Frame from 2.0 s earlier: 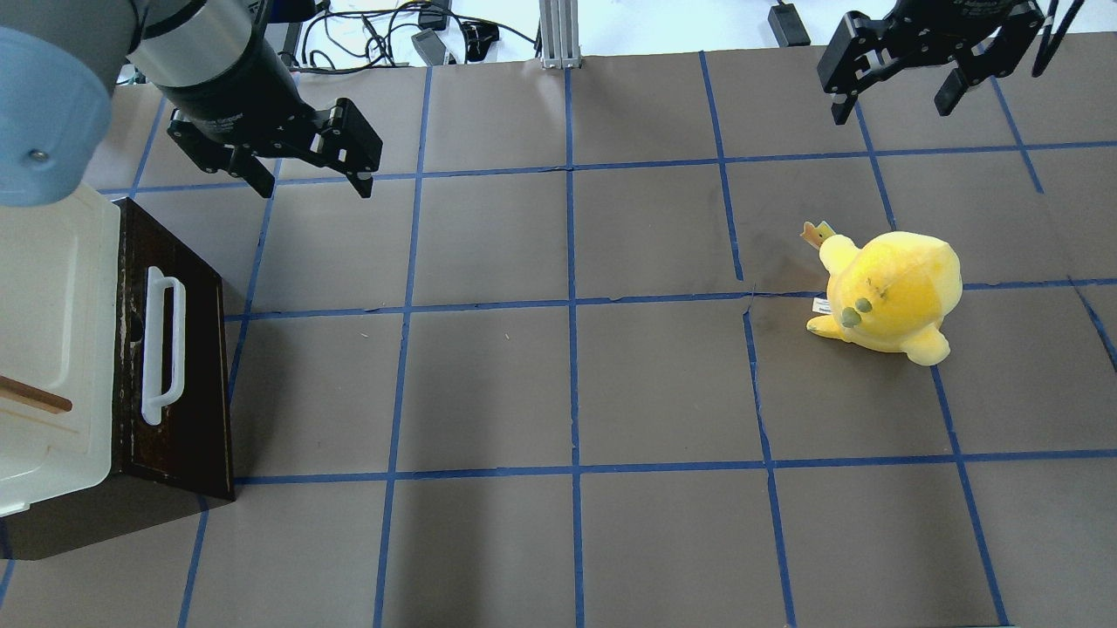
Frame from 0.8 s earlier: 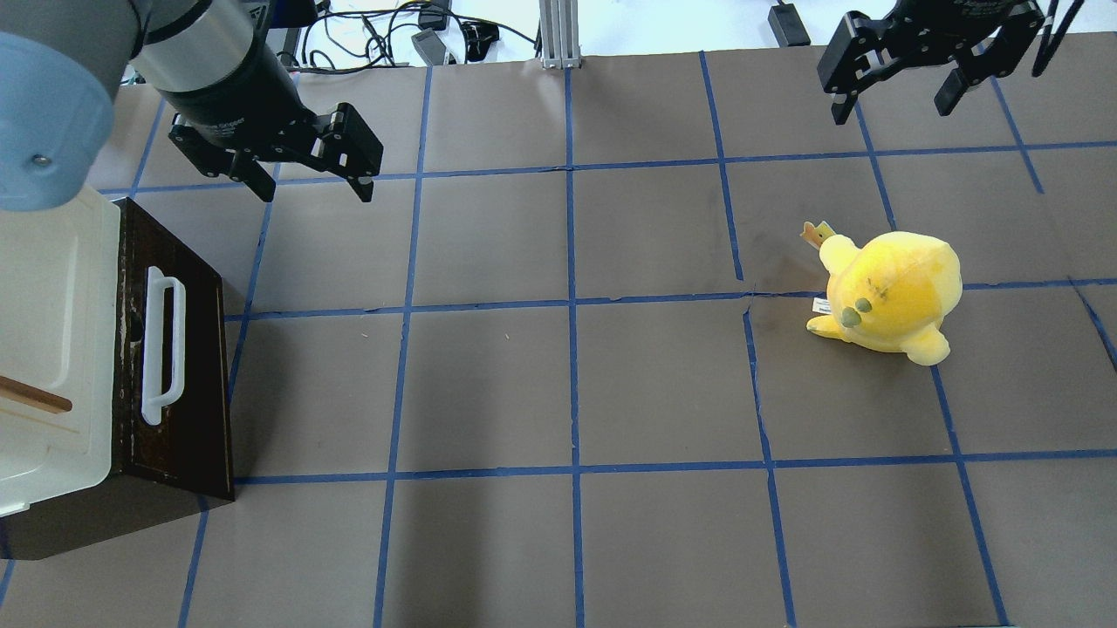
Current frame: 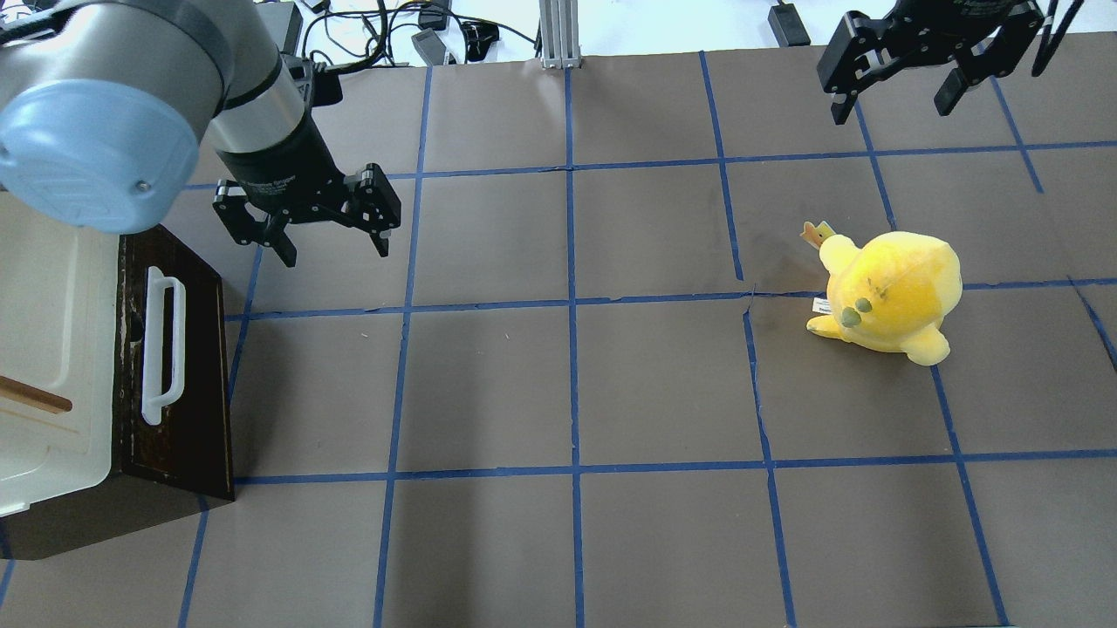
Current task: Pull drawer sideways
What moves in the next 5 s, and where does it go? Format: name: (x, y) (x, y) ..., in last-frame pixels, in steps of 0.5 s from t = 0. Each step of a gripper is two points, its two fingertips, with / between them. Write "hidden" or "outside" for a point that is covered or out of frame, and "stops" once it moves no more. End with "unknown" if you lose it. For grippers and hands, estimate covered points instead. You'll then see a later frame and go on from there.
robot's left gripper: (296, 258)/(380, 249) (270, 326)/(351, 322) (272, 329)/(345, 340) (234, 318)/(292, 354) (212, 292)/(256, 345) (178, 289)/(226, 340) (170, 300)/(221, 347) (156, 306)/(210, 349) (153, 317)/(192, 347) (157, 328)/(178, 344) (162, 331)/(175, 341)

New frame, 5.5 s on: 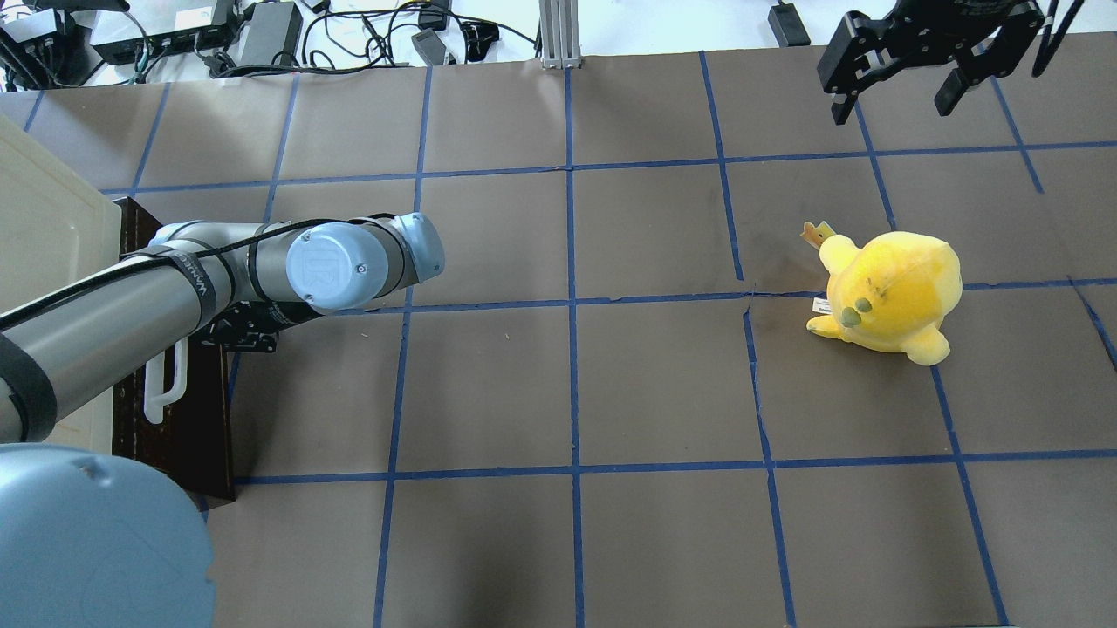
wooden drawer with white handle: (72, 361) (83, 360) (94, 359) (105, 356) (120, 353) (135, 349) (149, 346) (160, 342) (171, 339) stops
robot's left gripper: (165, 331)/(178, 341) (176, 327)/(188, 338) (191, 320)/(203, 330) (202, 315)/(214, 325) (216, 309)/(228, 319) (234, 304)/(246, 315) (250, 299)/(261, 310) (263, 289)/(274, 300) (272, 287)/(283, 298) stops

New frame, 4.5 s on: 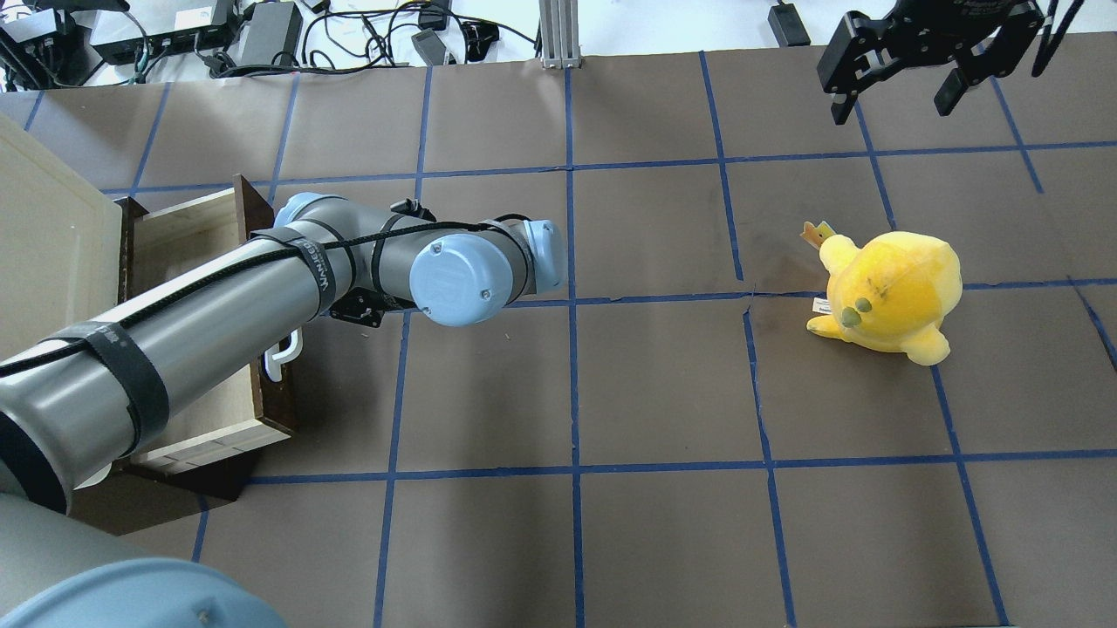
wooden drawer with white handle: (178, 337) (180, 337) (186, 336) (193, 335) (203, 338) (206, 338) stops
robot's left gripper: (278, 287)/(289, 298) (281, 287)/(291, 298) (286, 286)/(296, 298) (294, 284)/(304, 296) (289, 275)/(314, 305) (286, 265)/(323, 307) (292, 270)/(336, 306) (307, 281)/(368, 306) (332, 259)/(416, 270) (354, 230)/(442, 224) (350, 207)/(439, 195)

